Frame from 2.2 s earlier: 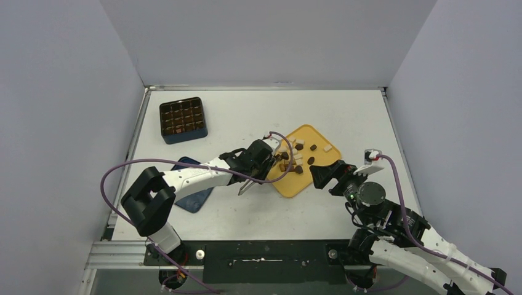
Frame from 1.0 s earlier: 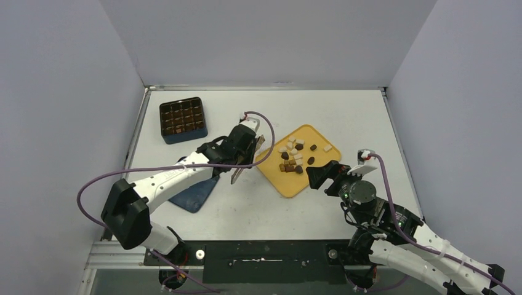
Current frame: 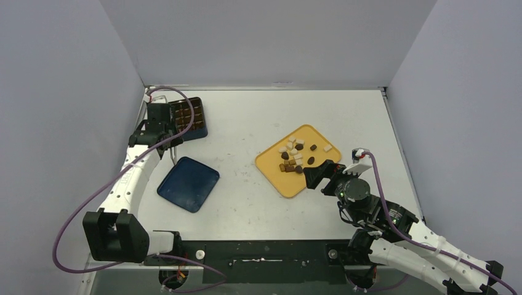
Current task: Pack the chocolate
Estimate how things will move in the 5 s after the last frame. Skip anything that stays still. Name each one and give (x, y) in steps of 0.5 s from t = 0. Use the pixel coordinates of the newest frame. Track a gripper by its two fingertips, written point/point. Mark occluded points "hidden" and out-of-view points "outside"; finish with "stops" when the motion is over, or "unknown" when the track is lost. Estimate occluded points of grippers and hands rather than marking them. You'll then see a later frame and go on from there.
metal tongs: (170, 136) (162, 137) (162, 137) (162, 136) (171, 137) (196, 145) (223, 159) (249, 174) (254, 175) (258, 177) (262, 179)
robot's left gripper: (171, 141)/(176, 139) (163, 143)/(169, 141) (165, 144)/(170, 142) (164, 147)/(170, 144) (166, 145)/(172, 142) (197, 141)/(204, 140) (226, 156)/(232, 158) (246, 171)/(253, 175) (253, 177)/(260, 182) (259, 176)/(266, 182) (263, 178)/(270, 184)
robot's right gripper: (305, 168)/(326, 172) (303, 169)/(325, 172) (303, 169)/(325, 172) (306, 168)/(327, 171) (305, 169)/(327, 171) (301, 171)/(325, 173) (309, 167)/(334, 172) (309, 166)/(333, 169) (310, 162)/(334, 164) stops

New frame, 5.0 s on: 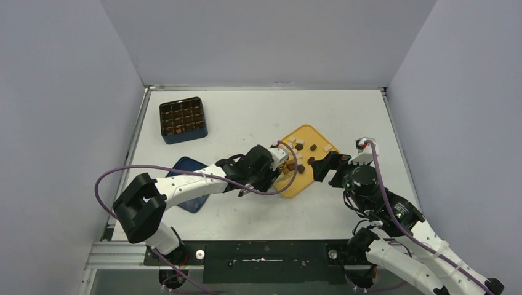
metal tongs: (263, 179) (262, 179) (259, 174) (252, 161) (228, 145) (200, 131) (188, 124) (190, 123) (192, 123) (194, 123) (199, 124)
round caramel chocolate: (284, 169) (283, 167) (281, 160) (270, 146) (254, 134) hidden hidden hidden hidden hidden hidden
robot's left gripper: (263, 178)/(270, 185) (263, 180)/(268, 184) (260, 172)/(265, 176) (253, 160)/(257, 163) (231, 144)/(236, 145) (194, 129)/(199, 128) (187, 130)/(193, 129) (190, 126)/(195, 125) (190, 127)/(197, 126) (191, 129)/(197, 128) (195, 123)/(202, 122)
robot's right gripper: (313, 162)/(336, 165) (313, 162)/(336, 165) (312, 160)/(335, 164) (305, 162)/(328, 166) (304, 167)/(326, 170) (299, 169)/(321, 171) (295, 170)/(315, 171) (295, 170)/(316, 171) (297, 170)/(318, 171) (300, 170)/(321, 171) (301, 171)/(323, 172)

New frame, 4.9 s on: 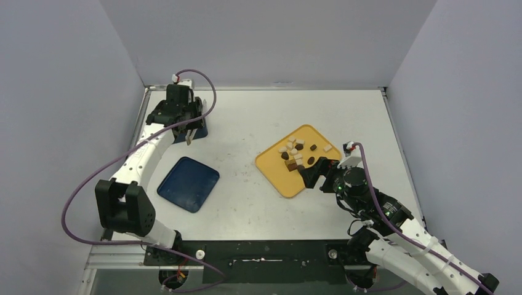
metal tongs: (196, 121) (224, 146) (255, 169) (267, 181) (270, 182) (273, 180) (277, 178) (276, 177) (269, 170) (231, 148) (193, 126)
robot's left gripper: (193, 123)/(200, 122) (223, 147)/(230, 147) (253, 167)/(260, 170) (265, 179)/(271, 184) (268, 180)/(273, 185) (271, 181)/(276, 185) (275, 178)/(280, 182) (275, 176)/(279, 180) (271, 166)/(274, 168) (226, 128)/(231, 129) (186, 123)/(191, 122)
robot's right gripper: (301, 171)/(322, 172) (305, 170)/(326, 172) (311, 170)/(333, 173) (312, 170)/(333, 173) (314, 170)/(335, 174) (316, 170)/(337, 174) stops

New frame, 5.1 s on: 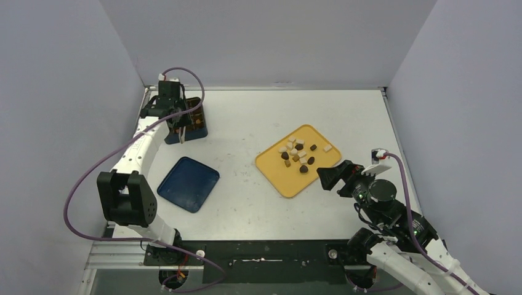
metal tongs: (182, 120) (184, 123) (184, 123) (189, 123) (216, 135) (256, 162) (275, 176) (279, 180) (281, 182) (281, 181) (262, 169)
robot's left gripper: (182, 123)/(187, 122) (183, 128)/(188, 127) (183, 130)/(189, 129) (183, 129)/(190, 127) (213, 134)/(220, 134) (259, 163)/(266, 166) (277, 178)/(282, 183) (278, 181)/(283, 187) (280, 179)/(285, 185) (281, 180)/(285, 184) (281, 174)/(285, 177)

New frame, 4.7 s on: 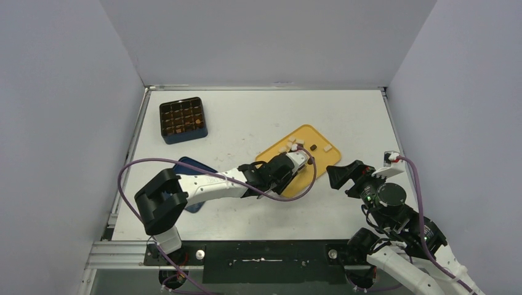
metal tongs: (281, 180) (246, 159) (211, 139) (178, 121) (174, 123) (172, 122) (170, 122) (194, 123) (231, 137) (253, 155) (266, 165)
dark rounded chocolate: (301, 166) hidden hidden hidden hidden hidden hidden hidden (174, 114) stops
robot's left gripper: (280, 179)/(284, 183) (276, 163)/(281, 166) (220, 131)/(225, 131) (177, 124)/(182, 123) (174, 130)/(179, 128) (172, 133)/(177, 132) (173, 132)/(179, 129) (185, 123)/(192, 121) (233, 131)/(241, 133) (251, 160)/(258, 163) (263, 165)/(270, 169)
robot's right gripper: (328, 166)/(349, 171) (325, 167)/(345, 172) (320, 168)/(340, 173) (319, 168)/(339, 172) (319, 168)/(339, 172) (320, 169)/(340, 173) (320, 169)/(340, 173) (321, 170)/(341, 174) (316, 171)/(339, 176) (321, 169)/(345, 175) (322, 168)/(346, 175)

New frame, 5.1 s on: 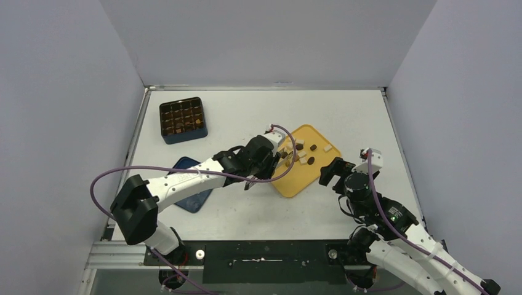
metal tongs: (269, 168) (270, 171) (271, 174) (271, 175) (269, 170) (246, 155) (199, 136) (172, 130) (162, 130) stops
small caramel chocolate: (287, 163) (287, 162) (287, 161) (287, 160) (284, 153) (277, 143) hidden hidden hidden hidden hidden
robot's left gripper: (266, 168)/(272, 171) (269, 171)/(276, 175) (269, 174)/(275, 178) (271, 177)/(275, 179) (268, 172)/(272, 173) (243, 149)/(247, 150) (195, 132)/(199, 132) (166, 136)/(170, 135) (164, 135)/(168, 133) (165, 137)/(170, 134) (166, 135)/(172, 132)

